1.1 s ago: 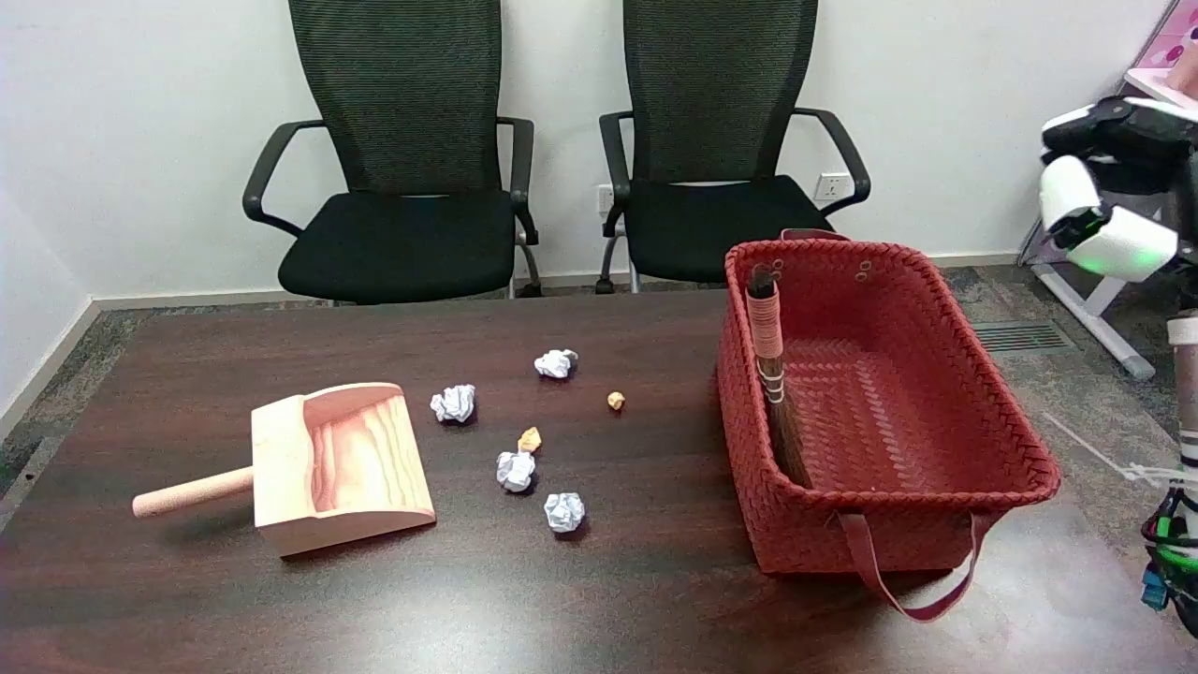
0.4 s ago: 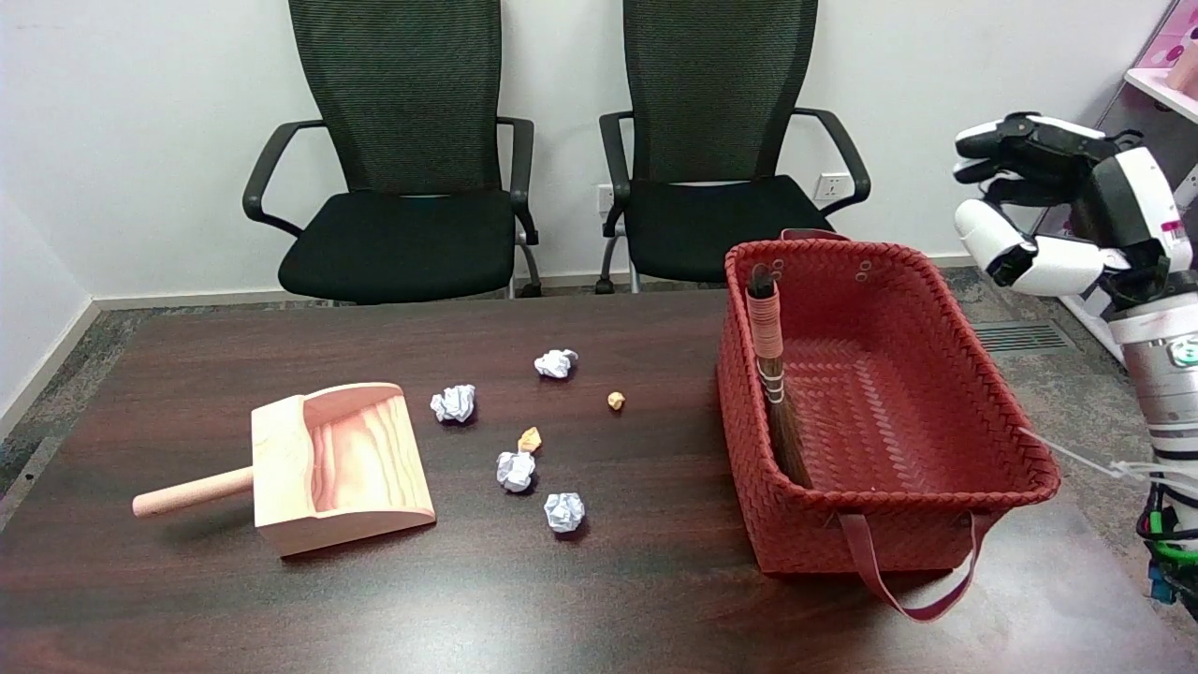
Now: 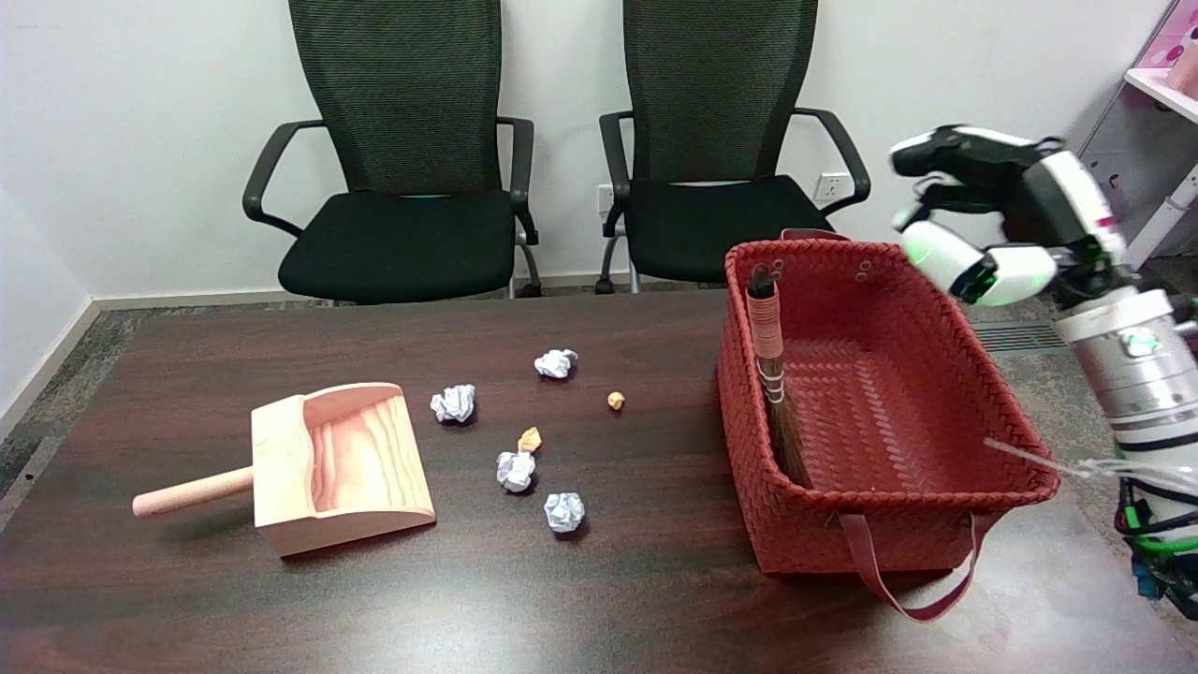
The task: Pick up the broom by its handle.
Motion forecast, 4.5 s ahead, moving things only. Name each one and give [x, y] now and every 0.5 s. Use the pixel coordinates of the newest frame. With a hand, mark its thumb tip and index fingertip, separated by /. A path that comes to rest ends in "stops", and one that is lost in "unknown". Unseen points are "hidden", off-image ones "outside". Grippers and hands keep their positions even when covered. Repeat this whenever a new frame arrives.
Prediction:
small brown straw broom: [777, 380] [777, 380] [777, 380] [777, 380] [777, 380] [777, 380] [778, 379] [782, 369] [787, 337] [797, 277]
white and black robot hand: [910, 230]/[895, 155] [850, 278]/[818, 167] [800, 317]/[753, 181] [784, 322]/[735, 206] [762, 330]/[712, 226] [742, 334]/[704, 252] [728, 319]/[723, 311] [715, 296]/[737, 327] [715, 252]/[741, 285] [718, 181]/[749, 216]

